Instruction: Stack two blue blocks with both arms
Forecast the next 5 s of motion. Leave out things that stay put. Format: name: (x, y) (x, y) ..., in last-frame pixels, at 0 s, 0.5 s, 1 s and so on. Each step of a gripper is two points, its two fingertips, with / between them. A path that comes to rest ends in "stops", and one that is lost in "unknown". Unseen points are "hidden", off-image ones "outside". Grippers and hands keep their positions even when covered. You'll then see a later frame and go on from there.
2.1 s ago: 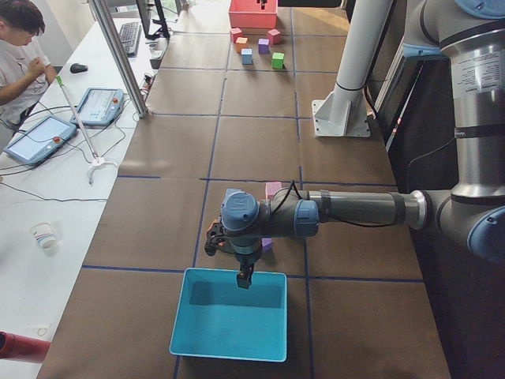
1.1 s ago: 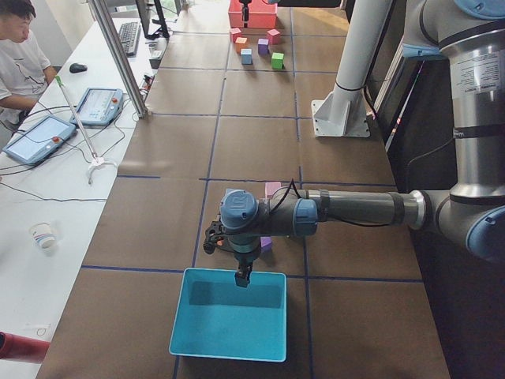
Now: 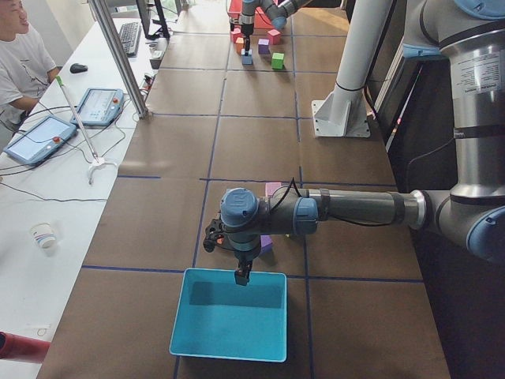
light blue block: (247, 57) (247, 57) (242, 66) (237, 75) (238, 100) (239, 109) stops
robot's left gripper: (247, 280)/(255, 252) (247, 279)/(255, 252) (247, 279)/(255, 252) (244, 274)/(253, 247) (244, 273)/(253, 246) (245, 274)/(254, 246) (240, 270)/(250, 244) (217, 250)/(231, 226) (222, 215)/(231, 192) (229, 198)/(233, 178) (237, 198)/(239, 179)
robot's right gripper: (246, 57)/(244, 49) (248, 61)/(246, 53) (247, 63)/(246, 58) (239, 80)/(239, 75) (238, 109)/(239, 103) (240, 116)/(241, 109) (233, 111)/(235, 100) (219, 78)/(219, 69) (232, 28)/(227, 21) (260, 2)/outside (272, 0)/outside

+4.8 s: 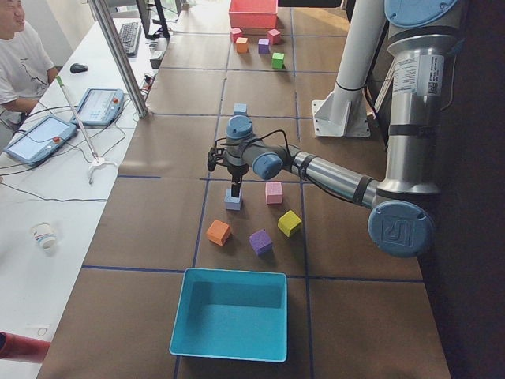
light blue block: (234, 200) (234, 200) (234, 200) (234, 200) (234, 200) (234, 200) (233, 194) (231, 182) (230, 171) (233, 146) (237, 121)
robot's left gripper: (235, 197)/(238, 178) (233, 198)/(236, 180) (232, 200)/(237, 184) (234, 195)/(239, 178) (232, 199)/(236, 182) (230, 205)/(234, 188) (229, 208)/(233, 192) (229, 206)/(232, 195) (223, 167)/(226, 157) (227, 115)/(229, 107) (232, 107)/(234, 100)

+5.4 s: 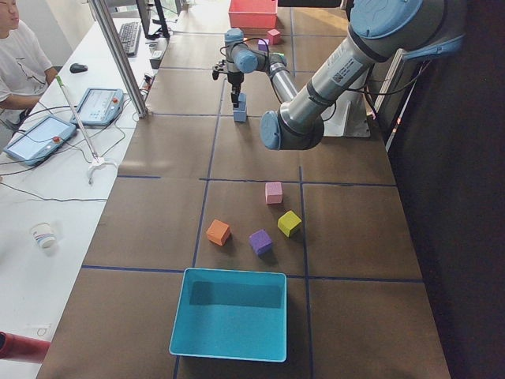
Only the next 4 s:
robot's left gripper: (238, 109)/(239, 102) (238, 108)/(240, 101) (234, 105)/(237, 94) (224, 112)/(229, 100) (205, 174)/(216, 157) (228, 247)/(235, 222) (246, 265)/(250, 239) (254, 277)/(257, 250) (255, 277)/(258, 250)

